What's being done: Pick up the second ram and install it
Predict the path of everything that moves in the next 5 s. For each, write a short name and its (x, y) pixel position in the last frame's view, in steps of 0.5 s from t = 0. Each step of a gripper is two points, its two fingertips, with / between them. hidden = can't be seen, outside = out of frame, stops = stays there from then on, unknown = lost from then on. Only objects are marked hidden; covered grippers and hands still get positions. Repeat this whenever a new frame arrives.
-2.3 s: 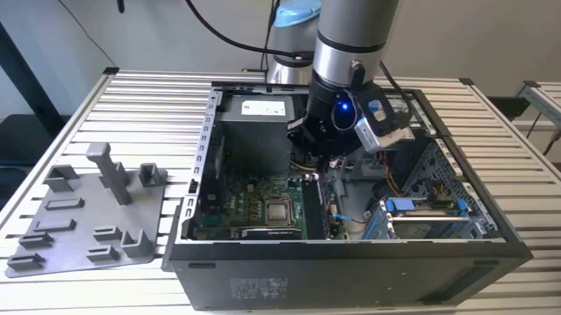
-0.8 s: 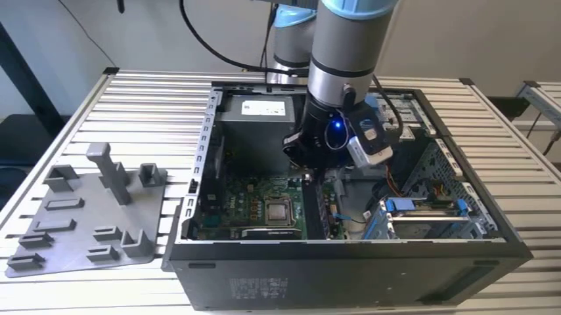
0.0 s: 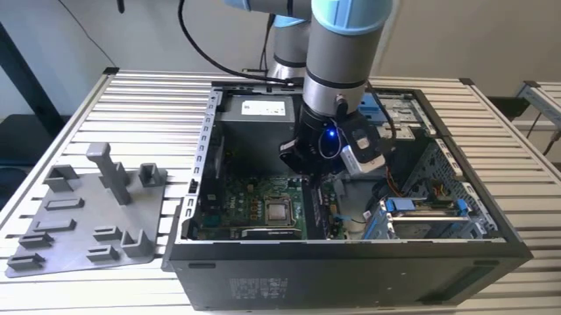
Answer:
dark RAM stick: (314, 193) (313, 196) (313, 198) (313, 201) (312, 203) stops
gripper: (315, 184)/(313, 184) (313, 187)/(310, 187) (313, 192)/(310, 192) (313, 194)/(311, 194) stops

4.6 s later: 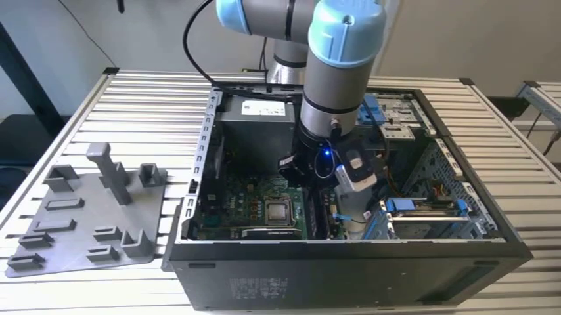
gripper: (313, 196)/(311, 196) (313, 196)/(311, 196) (313, 196)/(311, 196) (313, 196)/(311, 196) (313, 196)/(311, 196) (313, 197)/(311, 197) (313, 200)/(311, 200) (313, 200)/(311, 200) (316, 198)/(309, 198) (318, 190)/(311, 190) (319, 185)/(312, 185)

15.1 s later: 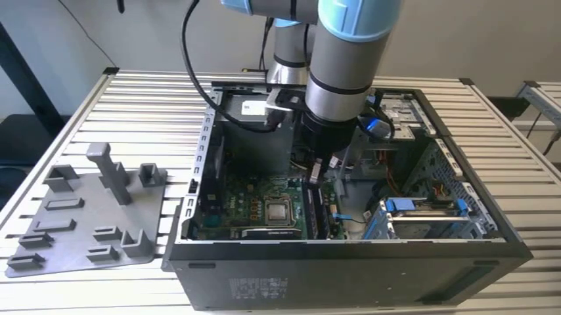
gripper: (313, 186)/(313, 186) (312, 186)/(312, 187) (312, 187)/(312, 187) (312, 187)/(312, 187) (312, 187)/(312, 188) (312, 187)/(312, 188) (312, 188)/(312, 188) (312, 190)/(312, 191) (312, 193)/(312, 193) (312, 197)/(312, 197) (313, 199)/(313, 200)

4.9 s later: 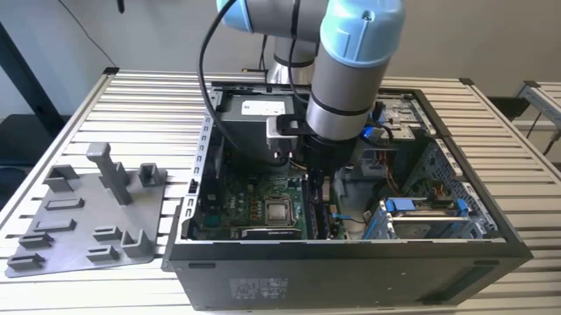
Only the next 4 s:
gripper: (313, 199)/(313, 199) (313, 201)/(313, 201) (313, 202)/(313, 202) (312, 205)/(312, 205) (313, 201)/(313, 201) (314, 195)/(314, 195) (316, 191)/(316, 191) (317, 186)/(317, 186) (317, 185)/(317, 185)

